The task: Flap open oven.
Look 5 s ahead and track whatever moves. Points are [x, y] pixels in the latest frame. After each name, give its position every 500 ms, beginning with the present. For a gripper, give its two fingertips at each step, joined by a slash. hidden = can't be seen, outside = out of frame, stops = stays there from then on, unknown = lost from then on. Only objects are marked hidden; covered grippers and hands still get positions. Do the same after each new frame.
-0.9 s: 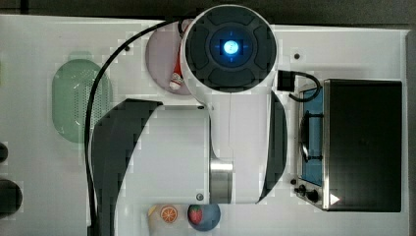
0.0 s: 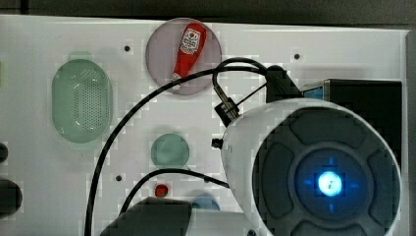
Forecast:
blue oven door with black handle: [312, 136] hidden hidden hidden [312, 136] [312, 136] [312, 136] [309, 136] [300, 135] [290, 135] [283, 134]
gripper: [254, 153]/[235, 127] [241, 148]/[231, 135] [270, 150]/[257, 140] [326, 152]/[313, 146] [342, 148]/[330, 145] [327, 145]/[317, 144] [325, 141]/[314, 140] [326, 142]/[316, 142] [311, 139]/[300, 139] [290, 133]/[281, 134] [261, 135]/[253, 136]

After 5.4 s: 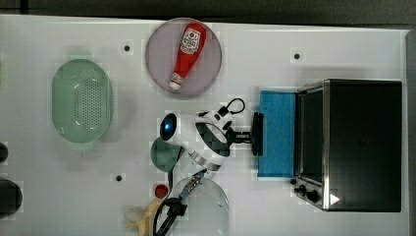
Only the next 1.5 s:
gripper: [250, 140]/[243, 141] [247, 135]/[240, 134] [232, 118]/[223, 111] [224, 125]/[215, 114]

